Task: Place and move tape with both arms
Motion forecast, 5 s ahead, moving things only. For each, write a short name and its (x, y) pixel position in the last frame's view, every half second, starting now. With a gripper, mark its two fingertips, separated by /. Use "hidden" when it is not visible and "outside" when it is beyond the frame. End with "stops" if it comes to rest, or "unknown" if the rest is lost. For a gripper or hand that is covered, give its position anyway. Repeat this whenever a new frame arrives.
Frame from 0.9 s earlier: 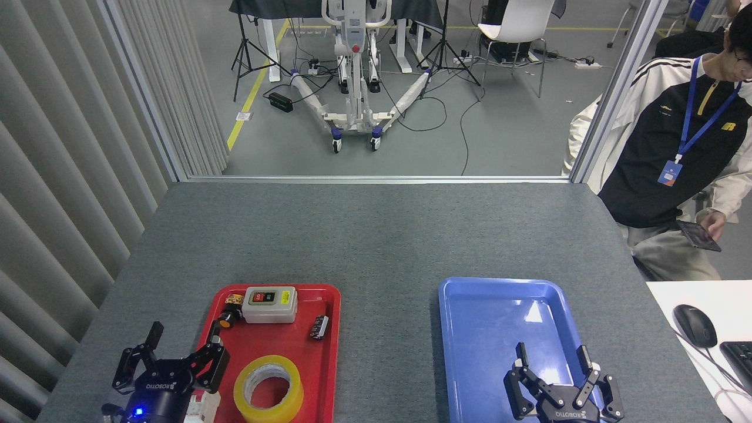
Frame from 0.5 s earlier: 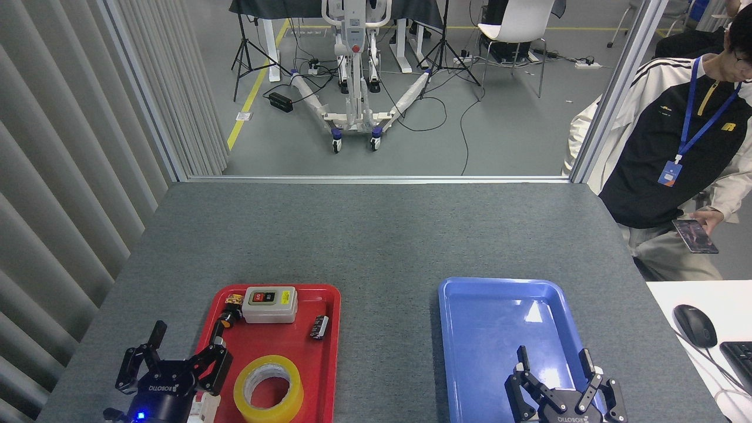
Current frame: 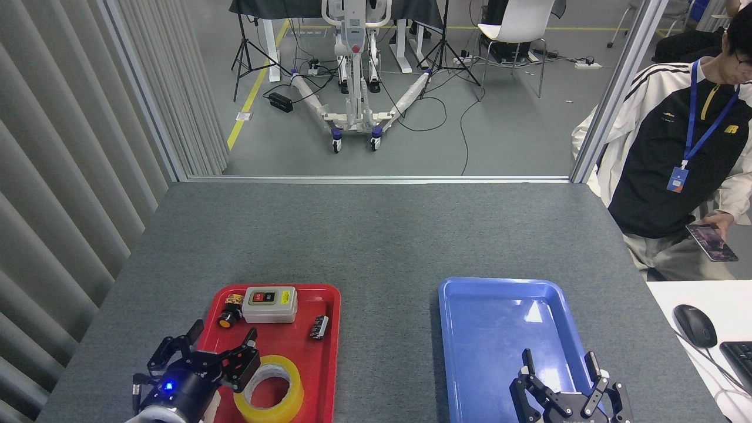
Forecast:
yellow tape roll: (268, 390) (268, 390) (268, 390) (268, 390) (285, 391) (346, 355) (392, 330) (409, 339) (418, 350) (431, 353) (458, 354)
robot's left gripper: (203, 322)/(252, 328) (213, 334)/(257, 351) (235, 341)/(270, 367) (233, 358)/(261, 384) (265, 378)/(265, 378) (329, 334)/(329, 334) (384, 314)/(384, 314) (399, 328)/(399, 328) (411, 340)/(411, 340) (426, 345)/(428, 346) (409, 334)/(426, 348)
robot's right gripper: (586, 351)/(528, 349) (582, 350)/(524, 351) (583, 353)/(526, 356) (580, 355)/(523, 360) (579, 354)/(523, 360) (580, 366)/(524, 375) (567, 360)/(515, 374) (507, 356)/(467, 395) (448, 362)/(419, 396) (427, 372)/(416, 384) (432, 369)/(425, 377)

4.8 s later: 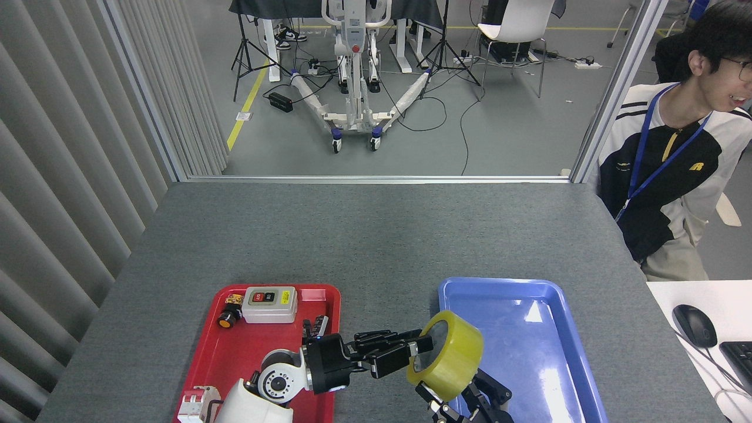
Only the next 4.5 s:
yellow tape roll: (445, 355) (482, 351) (520, 337) (533, 329) (513, 342) (494, 343) (484, 341) stops
robot's left gripper: (412, 333)/(429, 347) (381, 327)/(397, 336) (250, 290)/(279, 295) (213, 285)/(261, 280) (253, 290)/(299, 290) (227, 300)/(274, 295) (218, 301)/(265, 295) (219, 305)/(266, 298) (205, 295)/(252, 287) (197, 309)/(244, 306)
robot's right gripper: (430, 370)/(422, 378) (451, 366)/(441, 376) (497, 349)/(497, 349) (511, 324)/(511, 324) (491, 344)/(487, 345) (522, 341)/(480, 340) (584, 301)/(536, 297) (588, 331)/(538, 329) (584, 328)/(539, 325) (604, 328)/(556, 328)

